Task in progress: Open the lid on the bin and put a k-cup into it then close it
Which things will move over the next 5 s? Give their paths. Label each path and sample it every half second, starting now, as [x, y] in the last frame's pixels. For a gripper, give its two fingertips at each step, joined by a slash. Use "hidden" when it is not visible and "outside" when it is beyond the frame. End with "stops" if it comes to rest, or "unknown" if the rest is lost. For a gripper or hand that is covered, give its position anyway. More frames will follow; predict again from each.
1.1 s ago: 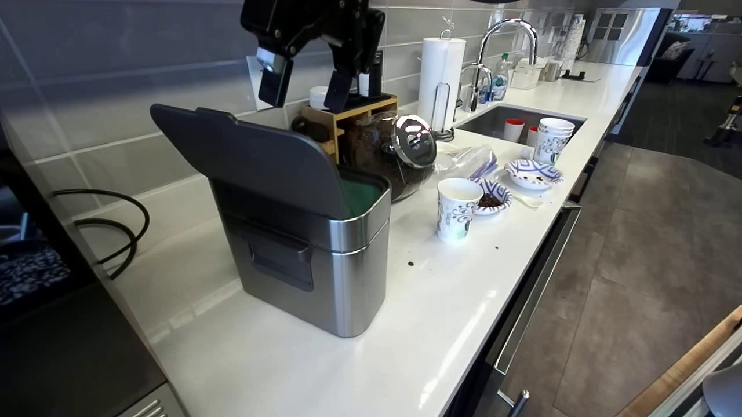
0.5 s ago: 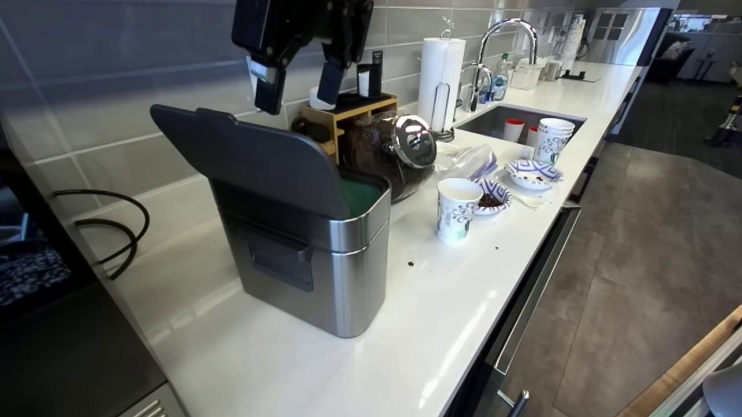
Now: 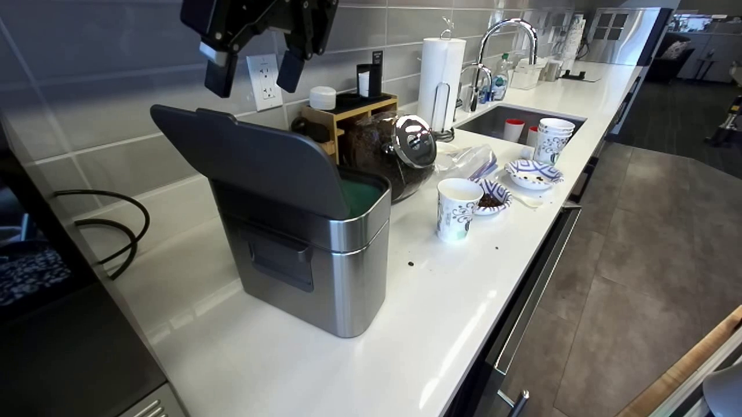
black bin lid: [257, 160] [257, 160] [257, 160] [257, 160] [257, 160] [257, 160] [260, 158] [266, 154] [277, 159] [299, 182] [299, 182]
gripper: [284, 86]/[222, 91] [254, 82]/[186, 83] [244, 98]/[172, 97] [269, 109]/[196, 107] [281, 116]/[211, 119] [290, 125]/[223, 132] [326, 127]/[263, 139] [368, 108]/[310, 123] [381, 108]/[327, 125] [395, 102]/[341, 122] [400, 79]/[347, 102]

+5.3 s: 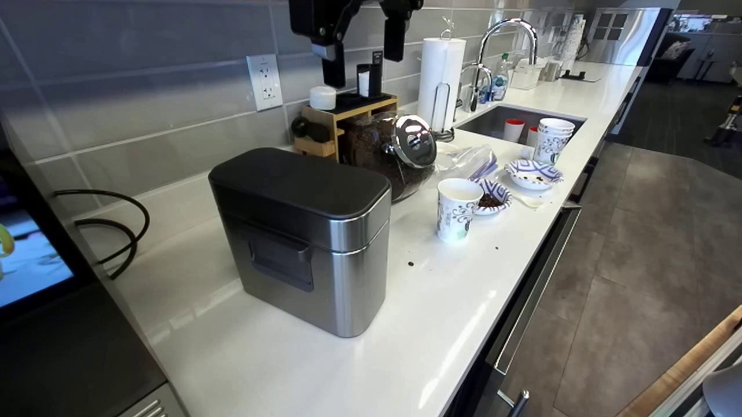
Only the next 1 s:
gripper: [390, 57]/[337, 81] [352, 21]/[288, 28] [351, 16]/[286, 18]

